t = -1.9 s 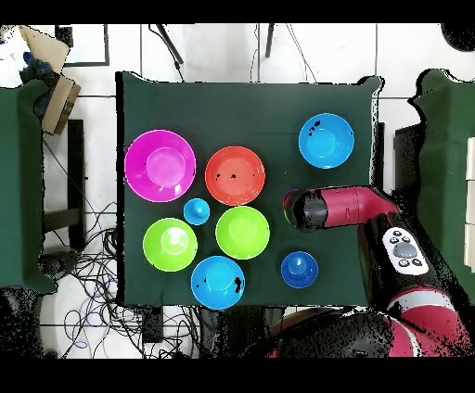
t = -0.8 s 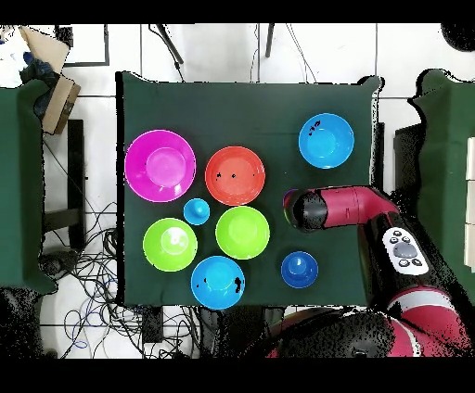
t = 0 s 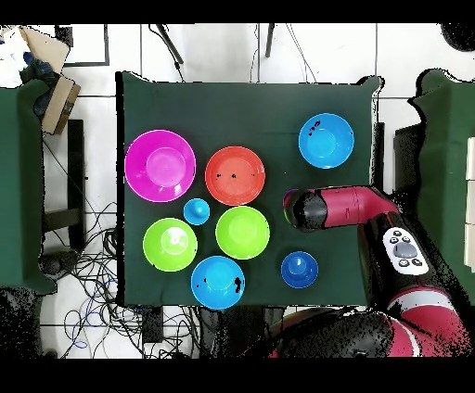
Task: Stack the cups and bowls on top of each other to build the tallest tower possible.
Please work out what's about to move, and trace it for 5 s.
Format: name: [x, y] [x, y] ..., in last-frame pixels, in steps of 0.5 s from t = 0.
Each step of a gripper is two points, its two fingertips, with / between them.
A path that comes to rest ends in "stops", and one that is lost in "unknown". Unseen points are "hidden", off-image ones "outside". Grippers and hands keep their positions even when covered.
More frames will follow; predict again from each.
gripper: [301, 203]/[314, 199] [301, 203]/[314, 199] [301, 203]/[314, 199] [301, 203]/[314, 199] [301, 203]/[314, 199] [307, 199]/[307, 199] [307, 198]/[307, 198] [307, 198]/[307, 198] [307, 201]/[307, 201] [310, 211]/[310, 211] [311, 212]/[311, 212]

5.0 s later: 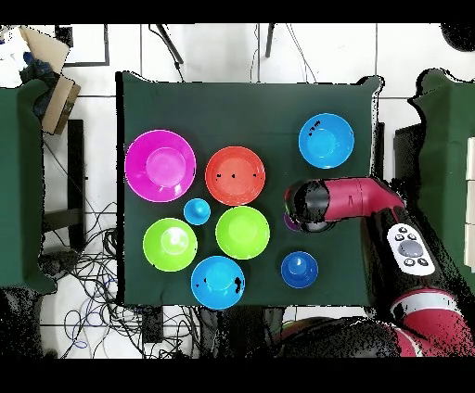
small purple cup: [296, 217] [297, 217] [298, 214] [298, 209] [295, 207] [295, 205] [298, 204] [297, 202] [298, 199] [299, 196] [301, 194]
gripper: [311, 212]/[311, 212] [311, 212]/[311, 212] [314, 209]/[314, 209] [314, 205]/[314, 205] [310, 202]/[310, 202] [312, 200]/[312, 200] [314, 199]/[314, 199] [315, 197]/[315, 197] [318, 194]/[318, 194] [320, 191]/[320, 191] [323, 186]/[323, 186]

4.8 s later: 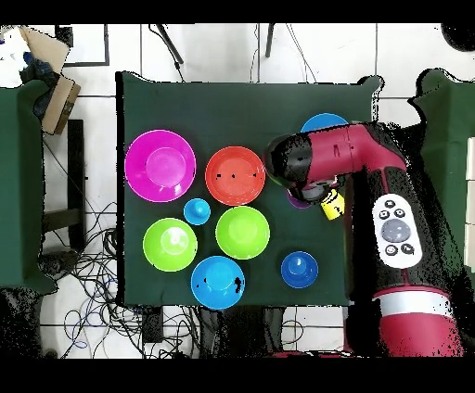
gripper: [322, 188]/[322, 188] [324, 183]/[324, 183] [325, 183]/[325, 183] [328, 186]/[328, 186] [332, 189]/[332, 189] [334, 189]/[334, 189] [334, 190]/[334, 190] [330, 191]/[330, 191] stops

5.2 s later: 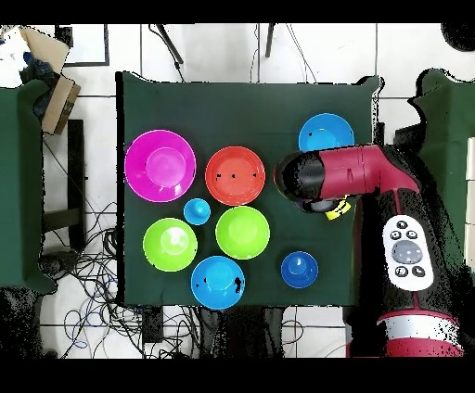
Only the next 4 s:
gripper: [328, 190]/[328, 190] [328, 190]/[328, 190] [327, 190]/[327, 190] [327, 190]/[327, 190] [326, 190]/[326, 190] [320, 189]/[320, 189] [323, 192]/[323, 192] [331, 196]/[331, 196] [336, 199]/[336, 199]

